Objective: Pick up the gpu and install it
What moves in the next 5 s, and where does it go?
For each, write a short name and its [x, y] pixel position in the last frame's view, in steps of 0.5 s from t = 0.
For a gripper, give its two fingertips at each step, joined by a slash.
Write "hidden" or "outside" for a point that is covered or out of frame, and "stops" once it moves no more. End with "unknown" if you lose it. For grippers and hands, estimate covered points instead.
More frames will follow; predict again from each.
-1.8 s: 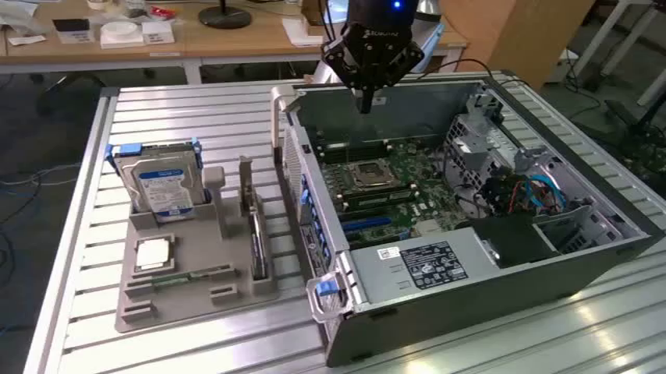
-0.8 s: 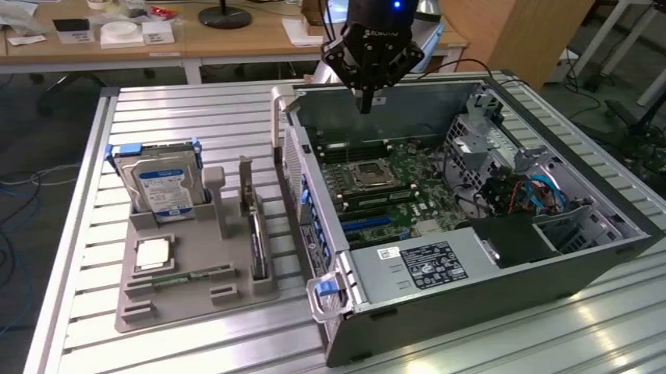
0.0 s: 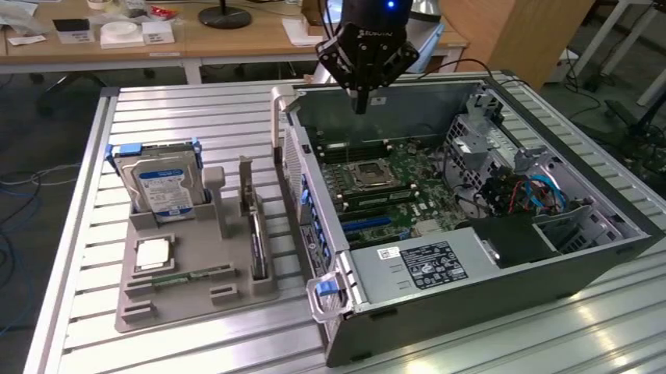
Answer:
gripper: [357, 110]/[357, 110] [349, 111]/[348, 111] [337, 112]/[336, 112] [324, 113]/[323, 113] [310, 115]/[310, 115] [296, 117]/[295, 117] [285, 118]/[284, 118] [273, 120]/[273, 120] [263, 122]/[262, 122] [254, 124]/[253, 124] [251, 124]/[251, 124]

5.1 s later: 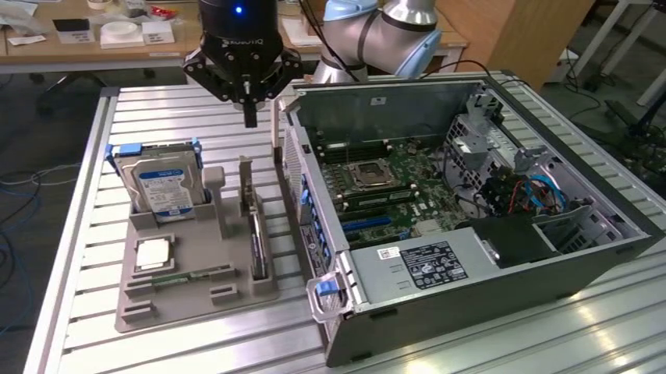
gripper: [251, 124]/[251, 124] [251, 124]/[251, 124] [250, 126]/[250, 127] [250, 131]/[249, 131] [249, 137]/[249, 137] [249, 143]/[249, 143] [249, 148]/[249, 148] [249, 153]/[249, 153] [245, 156]/[245, 156] [244, 160]/[243, 160] [244, 162]/[244, 162]

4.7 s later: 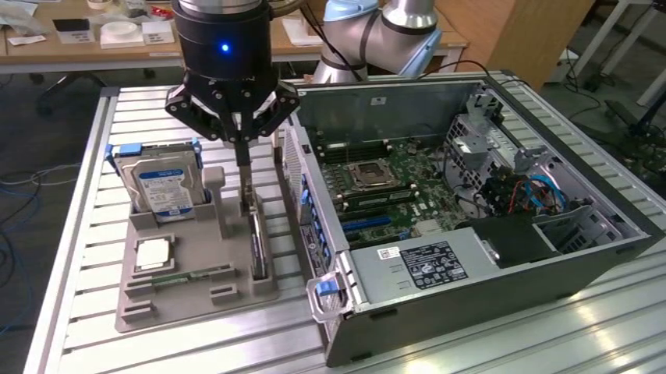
gripper: [244, 162]/[244, 162] [244, 162]/[244, 162] [244, 162]/[244, 162] [248, 162]/[240, 162] [257, 160]/[230, 163] [260, 160]/[227, 163] [261, 164]/[228, 167] [261, 169]/[229, 172] stops

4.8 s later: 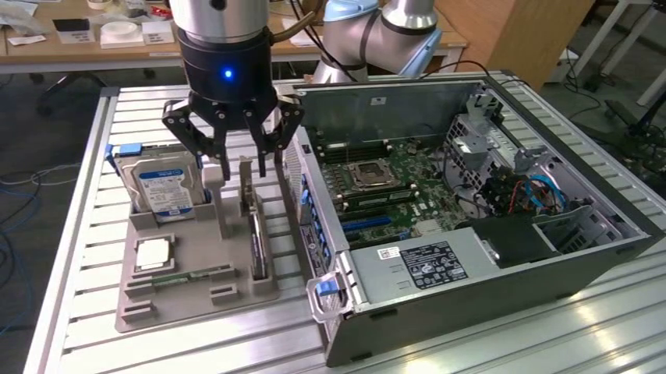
gripper: [261, 173]/[229, 176] [261, 174]/[229, 177] [261, 175]/[230, 178] [262, 177]/[230, 180] [262, 178]/[230, 181] [262, 178]/[230, 181] [262, 179]/[230, 182] [262, 182]/[231, 185] [262, 183]/[231, 186] stops

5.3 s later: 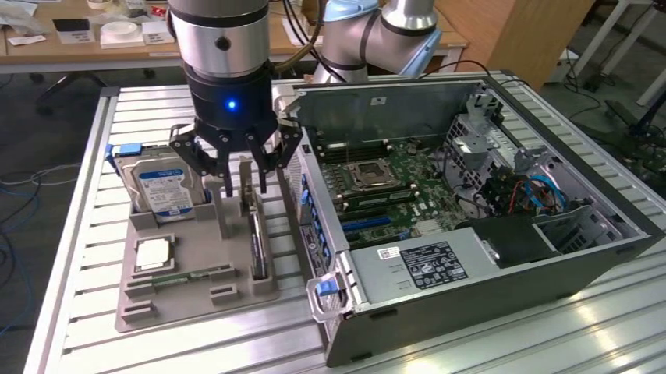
gripper: [262, 189]/[232, 192] [262, 189]/[232, 192] [262, 189]/[232, 192] [262, 190]/[232, 193] [263, 194]/[233, 197] [263, 198]/[233, 201] [263, 201]/[234, 204] [263, 204]/[234, 207] [264, 208]/[235, 212] stops

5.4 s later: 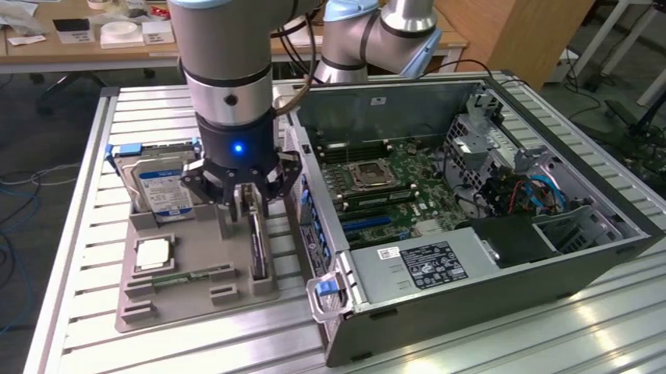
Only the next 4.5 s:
gripper: [265, 213]/[237, 216] [265, 217]/[238, 220] [266, 220]/[239, 224] [268, 222]/[241, 225] [268, 225]/[241, 229] [268, 229]/[242, 232] stops

